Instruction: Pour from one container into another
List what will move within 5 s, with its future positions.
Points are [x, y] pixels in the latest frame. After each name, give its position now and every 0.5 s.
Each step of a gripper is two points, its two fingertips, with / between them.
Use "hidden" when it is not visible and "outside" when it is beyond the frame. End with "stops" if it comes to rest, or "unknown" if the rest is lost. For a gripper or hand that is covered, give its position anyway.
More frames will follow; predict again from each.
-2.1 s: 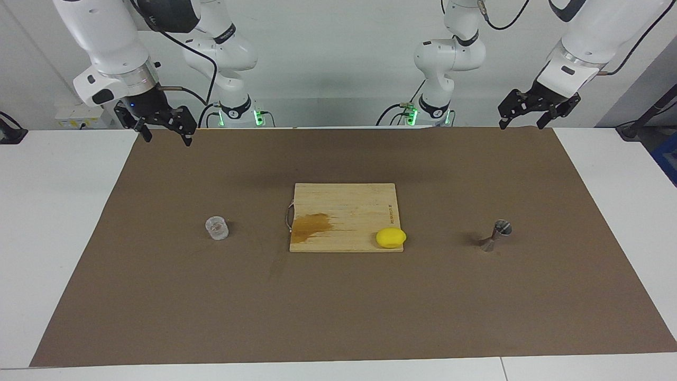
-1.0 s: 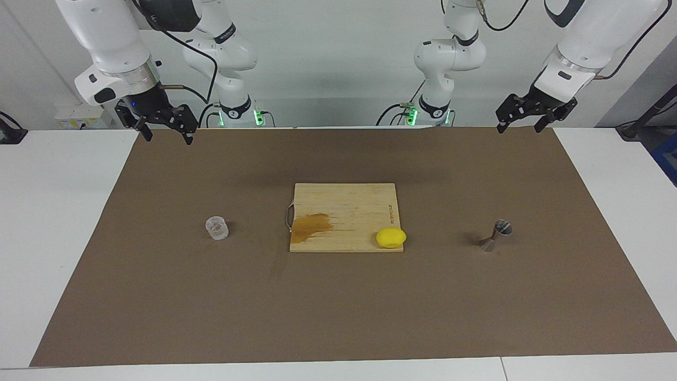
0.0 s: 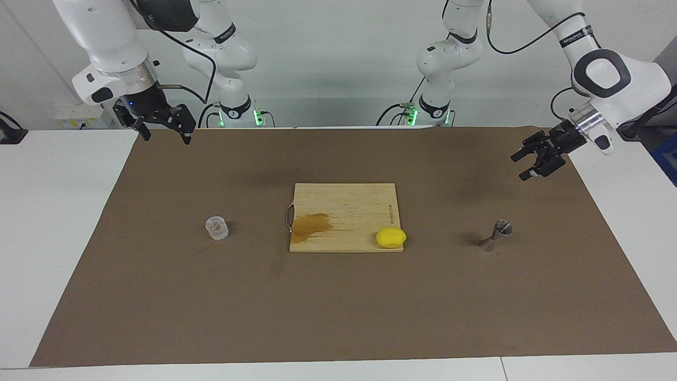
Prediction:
metal jigger: [496, 236] [496, 236] [496, 236] [496, 236] [496, 236] [496, 236] [496, 236] [496, 236] [487, 235] [471, 232] [427, 218]
robot's left gripper: [522, 176]/[514, 159] [529, 197]/[503, 177] [525, 214]/[498, 195] [521, 225]/[494, 208] [516, 230]/[488, 213] [515, 232]/[490, 217] [514, 234]/[489, 220] [510, 234]/[492, 224] [509, 234]/[493, 225] [500, 234]/[484, 223] [434, 213]/[421, 198]

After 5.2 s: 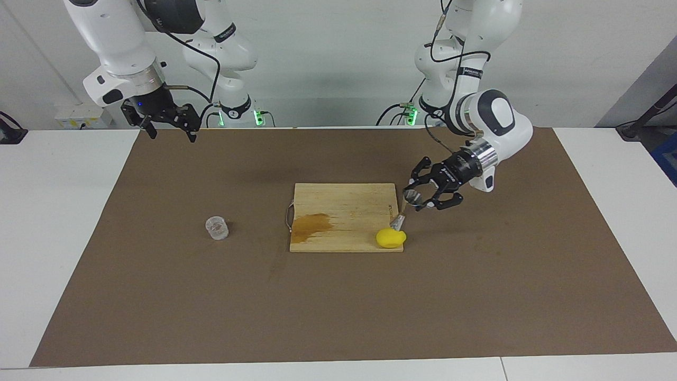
metal jigger: [404, 211] [347, 199] [318, 203] [313, 206] stops
small clear glass: [217, 228] [217, 228] [217, 228] [217, 228] [217, 228] [217, 228] [217, 228] [217, 228] [217, 228] [229, 223] [244, 219]
robot's left gripper: [403, 206]/[392, 191] [337, 193]/[329, 178] [321, 204]/[315, 189] [317, 206]/[311, 191] [313, 205]/[307, 190] [314, 207]/[309, 193] [320, 212]/[309, 186] [318, 210]/[307, 185] [334, 205]/[319, 180] [407, 212]/[387, 197] [479, 208]/[461, 200]
robot's right gripper: [156, 136]/[192, 139] [157, 136]/[189, 144] [170, 142]/[188, 160] [182, 166]/[185, 190] [191, 186]/[183, 213] [199, 196]/[187, 222] [212, 211]/[201, 237] [223, 214]/[212, 239] [227, 217]/[217, 239] [225, 222]/[219, 236] [252, 216]/[246, 230]

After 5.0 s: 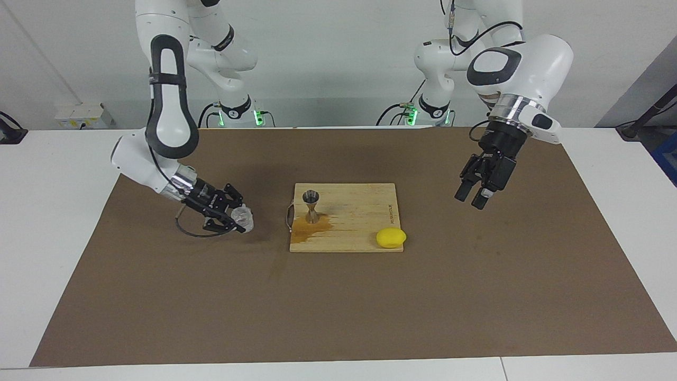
small clear glass: [242, 219] [278, 213] [284, 208] [289, 203] [290, 201] [287, 201] [289, 200] [291, 197] stops
robot's left gripper: [478, 208]/[459, 201] [480, 204]/[486, 191] [471, 179]/[499, 171] [489, 155]/[521, 151] [500, 137]/[535, 136] [498, 134]/[533, 135] [509, 134]/[545, 135] [503, 134]/[539, 135] stops
robot's right gripper: [249, 216]/[243, 230] [284, 210]/[280, 224] [291, 205]/[288, 219] [291, 203]/[290, 215] [292, 200]/[294, 212] [289, 199]/[293, 210] [290, 197]/[296, 208] [293, 196]/[302, 205] [291, 195]/[299, 204] [299, 192]/[306, 202] [294, 194]/[298, 205]

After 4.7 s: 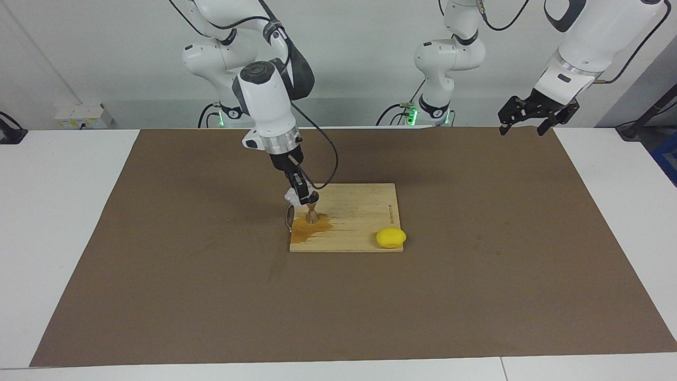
small clear glass: [296, 195] [292, 196] [265, 207] [235, 215] [215, 220] stops
robot's right gripper: [298, 192]/[304, 203] [292, 195]/[295, 207] [269, 206]/[267, 219] [242, 213]/[238, 226] [221, 215]/[217, 229] [219, 214]/[214, 232] [206, 207]/[198, 231] [194, 190]/[197, 209] [192, 183]/[217, 191] [163, 158]/[197, 164] [156, 135]/[193, 140]

